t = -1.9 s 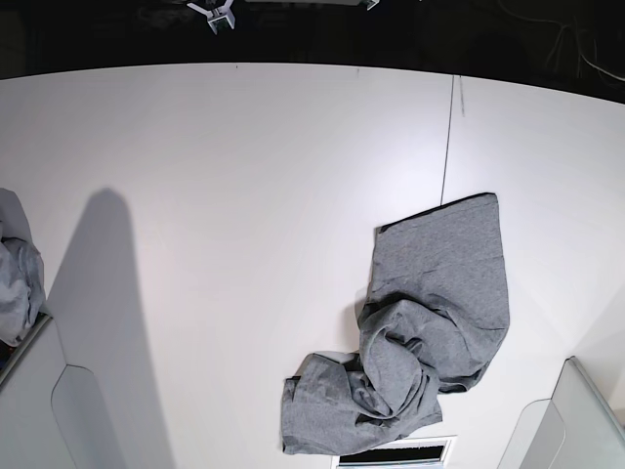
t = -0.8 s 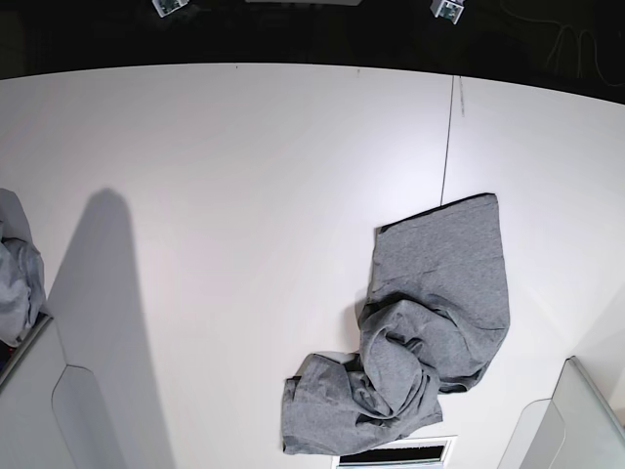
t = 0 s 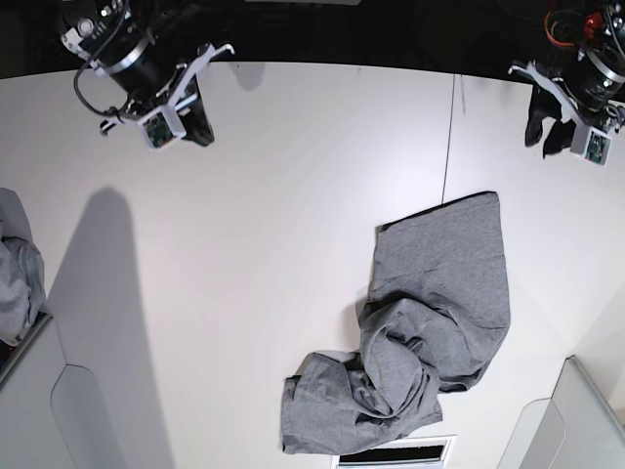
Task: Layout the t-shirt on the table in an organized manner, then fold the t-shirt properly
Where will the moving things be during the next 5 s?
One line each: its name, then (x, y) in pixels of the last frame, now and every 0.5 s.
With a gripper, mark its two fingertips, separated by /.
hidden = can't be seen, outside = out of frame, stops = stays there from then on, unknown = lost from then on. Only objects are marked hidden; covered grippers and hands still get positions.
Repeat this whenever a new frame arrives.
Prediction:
grey t-shirt: (412, 330) (412, 330) (412, 330) (432, 311) (452, 291) (473, 272) (473, 272) (473, 272) (473, 272) (455, 266) (410, 250)
robot's left gripper: (535, 151)/(514, 142) (490, 244)/(472, 237) (438, 263)/(430, 261) (481, 182)/(474, 179) (555, 146)/(547, 144) (535, 160)/(526, 157) (532, 159)/(523, 156) (528, 186)/(519, 183) (501, 319)/(490, 315) (389, 318)/(380, 314) (322, 256)/(313, 252)
robot's right gripper: (215, 141)/(215, 141) (298, 277)/(273, 283) (325, 293)/(307, 296) (305, 290)/(287, 293) (286, 298)/(268, 300) (335, 325)/(304, 329) (353, 303)/(325, 308) (341, 296)/(341, 296) (301, 305)/(300, 305) (185, 228)/(184, 228) (183, 228)/(183, 228)

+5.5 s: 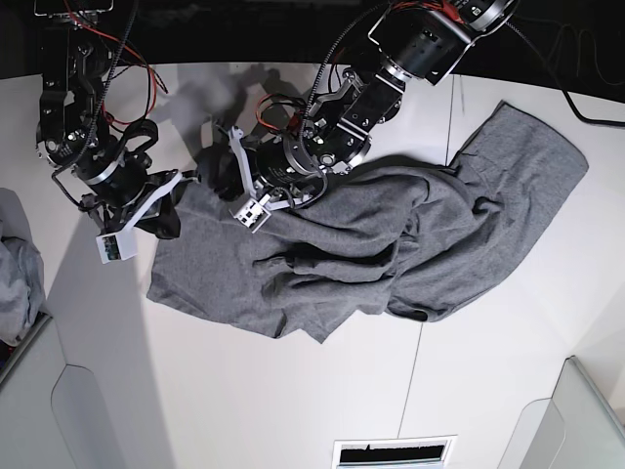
grey t-shirt: (365, 234) (361, 234) (361, 234) (347, 231) (327, 228) (330, 227) (330, 225) stops
robot's left gripper: (216, 165)/(209, 156) (227, 195)/(219, 185) (342, 284)/(332, 277) (448, 278)/(439, 275) (492, 265)/(483, 263) (509, 259)/(500, 257) (504, 264)/(495, 261) (409, 301)/(388, 288) (276, 295)/(255, 267) (263, 277)/(244, 251) (280, 328)/(261, 302)
robot's right gripper: (174, 243)/(174, 243) (144, 226)/(124, 222) (193, 217)/(170, 210) (206, 219)/(205, 219) (132, 240)/(131, 240) (92, 243)/(76, 238) (155, 287)/(136, 285) (198, 271)/(178, 269) (158, 209)/(139, 205) (170, 185)/(152, 181) (169, 139)/(151, 136)

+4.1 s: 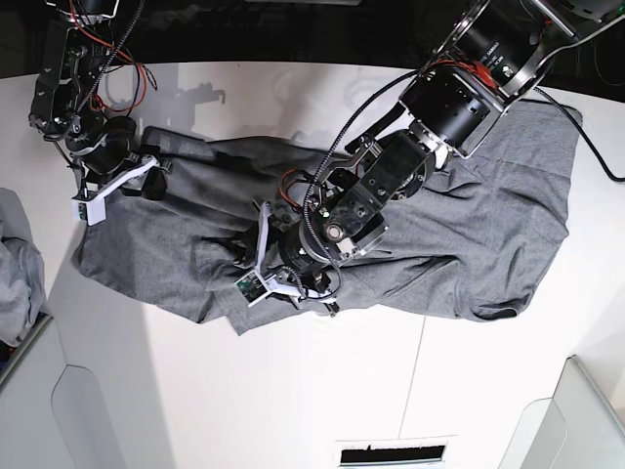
robot's left gripper: (257, 288)/(237, 260) (276, 293)/(258, 267) (284, 347)/(263, 321) (320, 399)/(298, 375) (435, 356)/(415, 338) (399, 306)/(381, 287) (390, 298)/(389, 296) (392, 336)/(391, 335) (404, 400)/(402, 399) (409, 441)/(387, 430) (440, 400)/(419, 391)
robot's right gripper: (161, 204)/(143, 200) (173, 174)/(156, 171) (164, 137)/(147, 134) (150, 142)/(132, 139) (123, 223)/(106, 220) (163, 217)/(146, 215) (163, 216)/(146, 214) (163, 212)/(146, 210) (165, 159)/(164, 159) (168, 139)/(167, 139) (171, 161)/(167, 160)

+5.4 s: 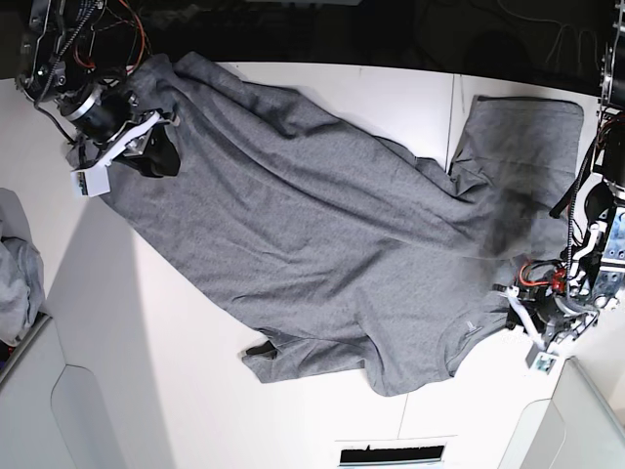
robot's left gripper: (516, 333)/(495, 326) (525, 249)/(505, 243) (570, 224)/(550, 221) (562, 199)/(543, 196) (523, 212)/(506, 209) (523, 200)/(506, 197) (555, 207)/(535, 204) (567, 187)/(541, 185) (573, 181)/(548, 180) (602, 191)/(578, 192) (580, 163)/(560, 167)
robot's right gripper: (173, 181)/(162, 181) (213, 201)/(202, 203) (283, 137)/(265, 147) (275, 153)/(255, 164) (223, 213)/(202, 218) (244, 215)/(225, 221) (315, 98)/(299, 116) (322, 71)/(295, 111) (309, 95)/(283, 133) (306, 97)/(280, 136) (298, 96)/(272, 135)

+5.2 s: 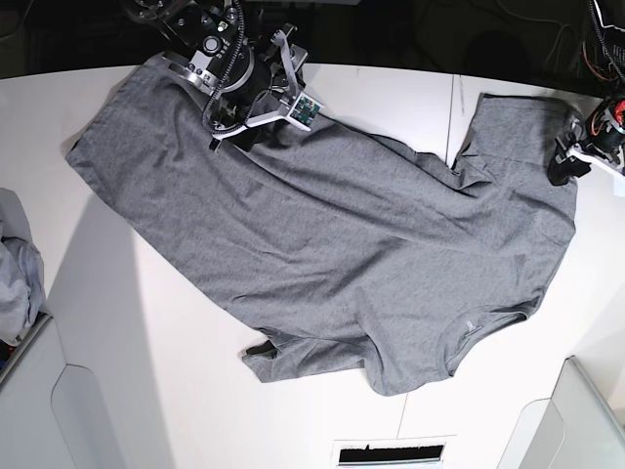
grey t-shirt: (338, 223) (329, 226) (346, 238) (362, 249) (392, 255) (405, 260) (313, 280) (216, 283) (205, 272) (196, 269) (195, 269)
robot's left gripper: (556, 173)/(537, 178) (480, 199)/(473, 199) (458, 224)/(456, 225) (568, 309)/(567, 309) (607, 436)/(605, 436) outside outside (219, 425)/(188, 410) (151, 378)/(124, 358) (317, 347)/(292, 330) (323, 293)/(317, 290)
robot's right gripper: (294, 96)/(268, 134) (289, 103)/(261, 140) (228, 146)/(227, 147) (257, 162)/(255, 164) (265, 173)/(262, 175) (342, 134)/(340, 137) (136, 246)/(134, 247) (70, 246)/(14, 246) (72, 244)/(16, 238) (148, 178)/(99, 186) (134, 159)/(89, 163)

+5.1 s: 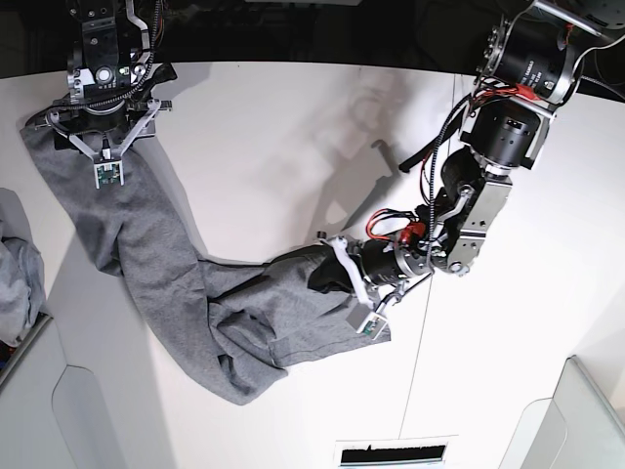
grey t-shirt: (195, 269) (195, 267) (253, 250) (265, 244) (268, 233) (267, 232) (272, 229) (273, 223) (251, 213) (229, 203) (236, 197)
robot's left gripper: (306, 288)/(305, 287) (365, 280)/(364, 279) (445, 292)/(444, 291) (438, 256)/(429, 246) (395, 202)/(378, 185) (339, 191)/(322, 170) (318, 162)/(317, 160) (438, 279)/(437, 277) (355, 144)/(355, 141) (281, 63)/(278, 33) (327, 162)/(317, 137)
robot's right gripper: (125, 155)/(87, 159) (137, 151)/(135, 152) (324, 160)/(317, 163) (319, 265)/(280, 279) (253, 348)/(204, 348) (242, 349)/(199, 346) (218, 339)/(216, 339) (193, 393)/(190, 393) (117, 312)/(114, 312) (73, 256)/(44, 243) (143, 287)/(113, 277)

